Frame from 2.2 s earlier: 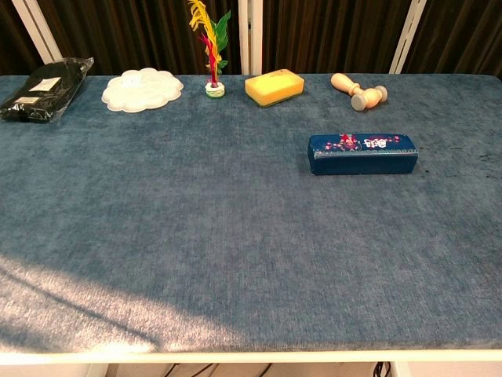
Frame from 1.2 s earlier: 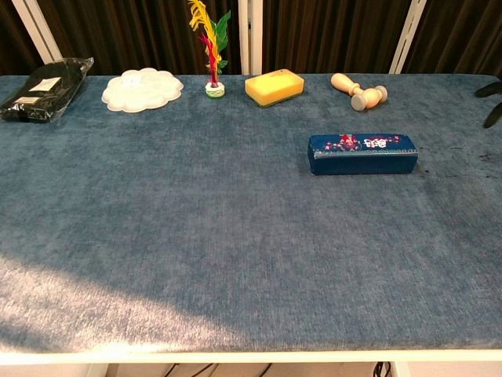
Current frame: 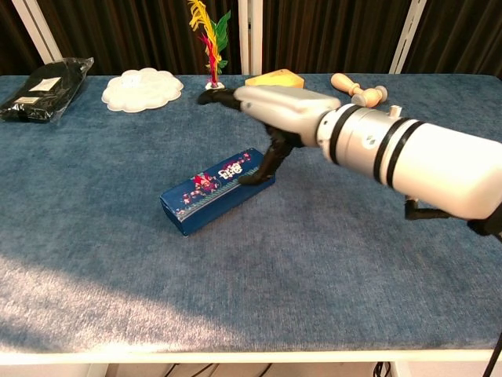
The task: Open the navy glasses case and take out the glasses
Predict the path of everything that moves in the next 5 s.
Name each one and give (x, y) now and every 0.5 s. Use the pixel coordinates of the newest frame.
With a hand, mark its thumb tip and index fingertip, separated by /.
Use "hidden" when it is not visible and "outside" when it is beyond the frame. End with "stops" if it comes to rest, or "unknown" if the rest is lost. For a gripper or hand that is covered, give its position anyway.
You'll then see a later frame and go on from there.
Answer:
navy glasses case: (218, 191) (218, 191) (271, 167) (295, 152) (295, 152) (277, 161) (272, 163) (272, 163) (272, 162) (318, 159) (344, 163)
five-fingered robot hand: (240, 181)/(198, 101) (177, 252)/(112, 188) (269, 234)/(204, 185) (393, 180)/(341, 127) (341, 116)/(307, 95) (279, 132)/(245, 115) (284, 156)/(240, 112) (286, 163)/(245, 124) (284, 157)/(256, 138) (321, 138)/(300, 124) (339, 135)/(312, 101)

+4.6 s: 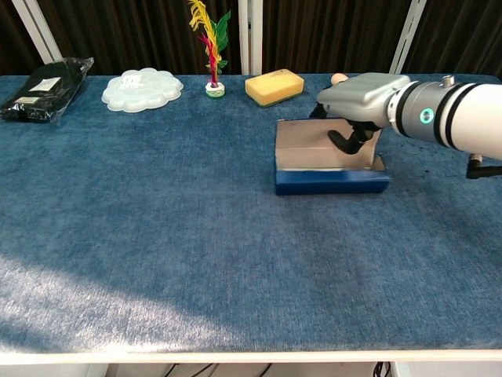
navy glasses case: (330, 159) (347, 164) (351, 166) (351, 166) (345, 161) (336, 154) (335, 154) (335, 157) (343, 171) (331, 184) (328, 186)
wire-rimmed glasses: hidden hidden hidden hidden hidden hidden hidden hidden (321, 166) (311, 168) (308, 169)
five-fingered robot hand: (330, 134)/(311, 120) (341, 135)/(312, 96) (377, 169)/(329, 103) (363, 191)/(312, 118) (323, 178)/(278, 107) (311, 152)/(272, 82) (382, 143)/(343, 74) (380, 167)/(335, 102) (341, 193)/(288, 128) (295, 180)/(245, 108) (300, 165)/(264, 120)

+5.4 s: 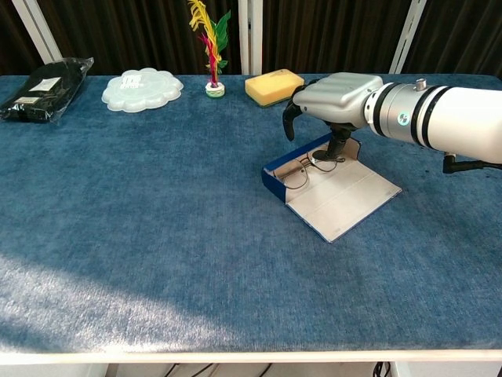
navy glasses case: (328, 186) (328, 186) (328, 185) (328, 170) (319, 151) (309, 142) (313, 152) stops
wire-rimmed glasses: (308, 169) (308, 169) (308, 167) (310, 150) (310, 139) (316, 151) (334, 179) (336, 181) (336, 181) (336, 181) (306, 176)
five-fingered robot hand: (314, 155)/(291, 139) (311, 156)/(298, 148) (308, 152)/(298, 147) (311, 135)/(301, 131) (307, 114)/(298, 107) (301, 103)/(293, 95) (311, 127)/(292, 103) (325, 153)/(302, 128) (336, 172)/(325, 167) (338, 176)/(331, 171) (308, 171)/(304, 168)

